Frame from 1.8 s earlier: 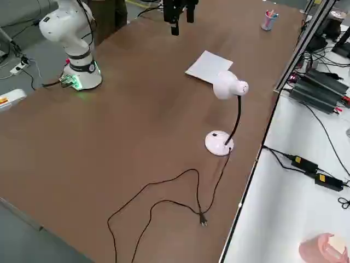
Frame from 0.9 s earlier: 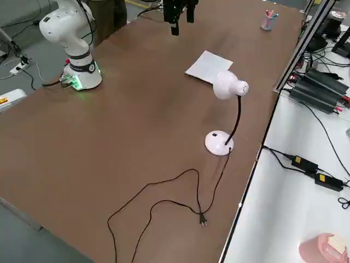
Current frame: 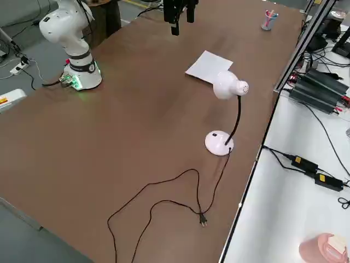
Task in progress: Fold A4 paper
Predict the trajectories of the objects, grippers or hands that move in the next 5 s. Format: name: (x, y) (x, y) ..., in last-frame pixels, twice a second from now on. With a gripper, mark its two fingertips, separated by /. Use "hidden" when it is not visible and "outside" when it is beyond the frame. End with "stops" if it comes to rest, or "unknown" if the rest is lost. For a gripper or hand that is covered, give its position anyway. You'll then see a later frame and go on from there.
left gripper: (175, 35)/(190, 22) (175, 35)/(191, 22) (177, 35)/(191, 23) (180, 39)/(193, 27) (175, 44)/(189, 31) (169, 49)/(185, 36) (165, 54)/(181, 41) (164, 60)/(179, 47) (164, 66)/(177, 52) (166, 67)/(179, 54) (173, 62)/(188, 50)
right gripper: outside outside outside outside outside outside outside outside outside (234, 37)/(236, 37) (232, 46)/(234, 46)

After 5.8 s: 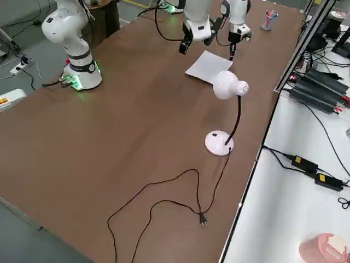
left gripper: (183, 54)/(201, 44) (188, 63)/(205, 53) (193, 71)/(209, 62) (197, 79)/(212, 70) (196, 81)/(211, 74) (194, 82)/(209, 77) (193, 84)/(207, 80) (192, 86)/(206, 81) (191, 87)/(204, 82) (191, 88)/(204, 82) (194, 84)/(204, 80)

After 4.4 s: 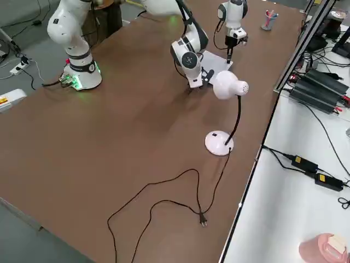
white A4 paper: (210, 67) (210, 67) (210, 66) (211, 65) (213, 62) (215, 60) stops
left gripper: (191, 89)/(203, 83) (194, 85)/(204, 81) (197, 81)/(205, 79) (200, 77)/(206, 76) (204, 71)/(208, 70) (207, 66)/(209, 65) (207, 63)/(209, 62) (207, 62)/(209, 61) (206, 63)/(208, 62) stops
right gripper: (227, 63)/(229, 63) (227, 63)/(229, 63) (227, 63)/(229, 63) (227, 63)/(229, 63) (227, 63)/(229, 63) (227, 63)/(229, 63) (227, 63)/(229, 63) (228, 63)/(230, 63) (229, 62)/(230, 62) (230, 62)/(231, 62) (237, 55)/(238, 55)

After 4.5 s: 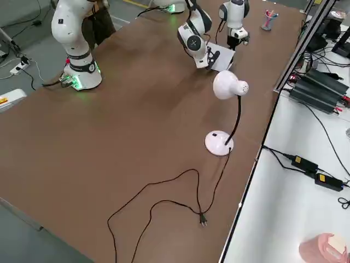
left gripper: (205, 64)/(207, 63) (204, 64)/(206, 63) (203, 65)/(205, 64) (202, 64)/(205, 63) (204, 64)/(206, 63) (207, 64)/(209, 63) (210, 66)/(212, 65) (213, 67)/(215, 66) (215, 69)/(217, 68) (217, 70)/(220, 69) (220, 70)/(222, 69)
right gripper: (230, 62)/(231, 62) (237, 55)/(238, 55) (243, 49)/(245, 49) (247, 48)/(249, 48) (256, 43)/(258, 43) (266, 36)/(268, 36) (273, 28)/(275, 28) (278, 22)/(280, 22) outside outside outside

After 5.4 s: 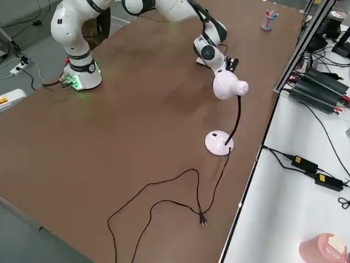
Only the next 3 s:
left gripper: (222, 71)/(224, 70) (224, 61)/(227, 60) (218, 58)/(220, 57) (198, 65)/(200, 64) (183, 57)/(186, 56) (175, 47)/(177, 47) (169, 48)/(172, 48)

